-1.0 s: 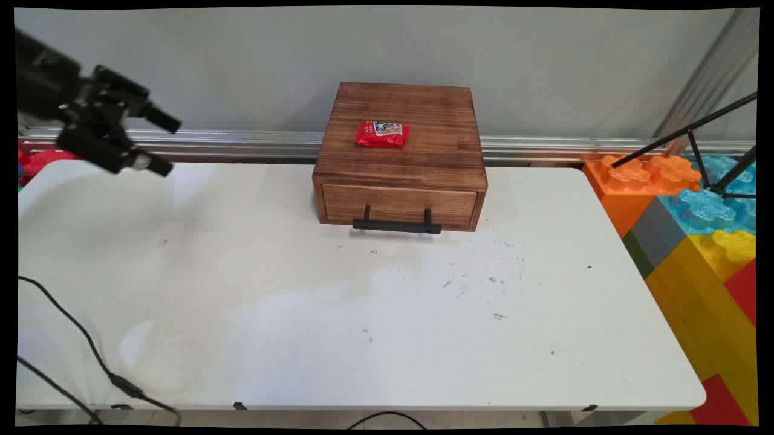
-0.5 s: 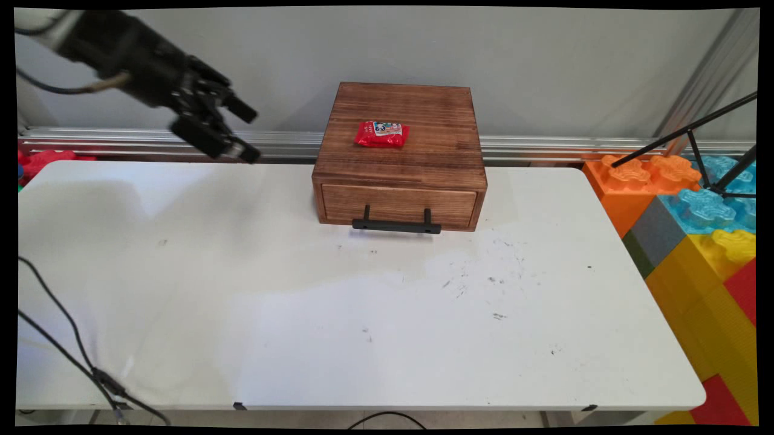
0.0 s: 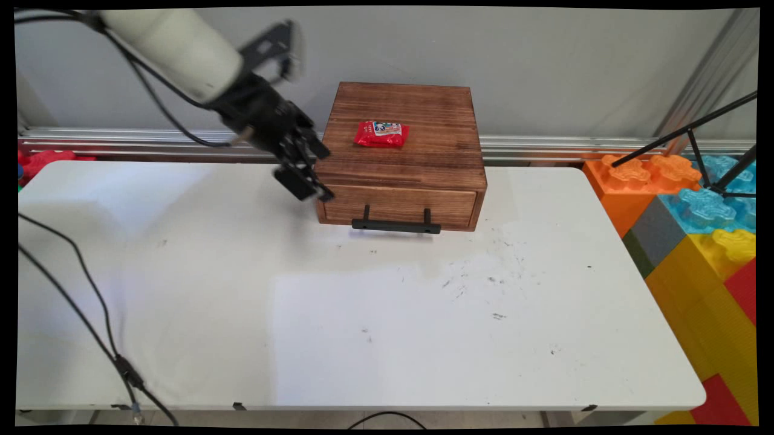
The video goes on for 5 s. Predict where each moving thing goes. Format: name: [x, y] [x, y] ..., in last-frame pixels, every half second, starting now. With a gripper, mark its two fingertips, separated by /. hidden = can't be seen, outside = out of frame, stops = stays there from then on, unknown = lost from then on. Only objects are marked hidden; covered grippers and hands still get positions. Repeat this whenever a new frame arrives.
wooden drawer with black handle: [398, 207] [398, 207] [398, 207] [398, 207] [398, 207] [398, 209] [398, 214] [398, 219] [397, 224] [397, 230] [397, 236]
black robot gripper: [327, 155]/[330, 197] [368, 187]/[363, 228] [388, 208]/[384, 248] [399, 218]/[396, 257] [403, 225]/[402, 265] [404, 234]/[404, 275] [403, 244]/[403, 287] [402, 254]/[402, 299] [399, 264]/[399, 310] [397, 276]/[397, 323] [395, 289]/[395, 338]

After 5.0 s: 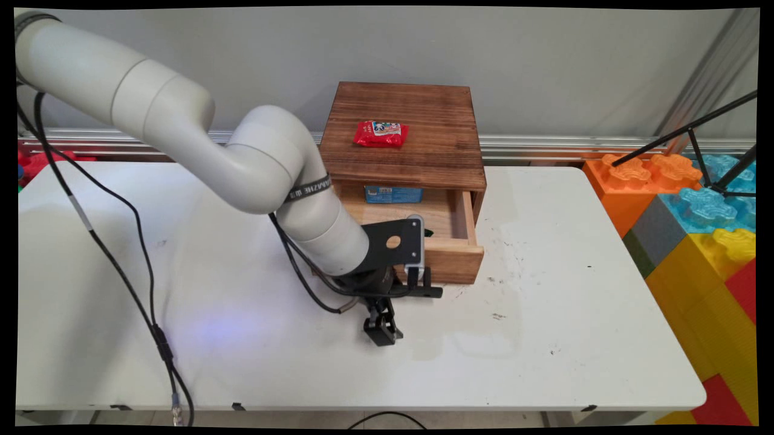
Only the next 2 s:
wooden drawer with black handle: [397, 236] [397, 242] [397, 251] [396, 258] [396, 264]
blue box: [393, 191] [393, 200] [392, 210] [391, 219] [391, 227]
orange and green snack packet: [399, 233] [398, 246] [398, 260] [397, 272] [397, 282]
black robot gripper: [395, 289]/[395, 338] [394, 304]/[393, 355] [394, 321]/[393, 375] [387, 337]/[383, 394] [379, 352]/[372, 412]

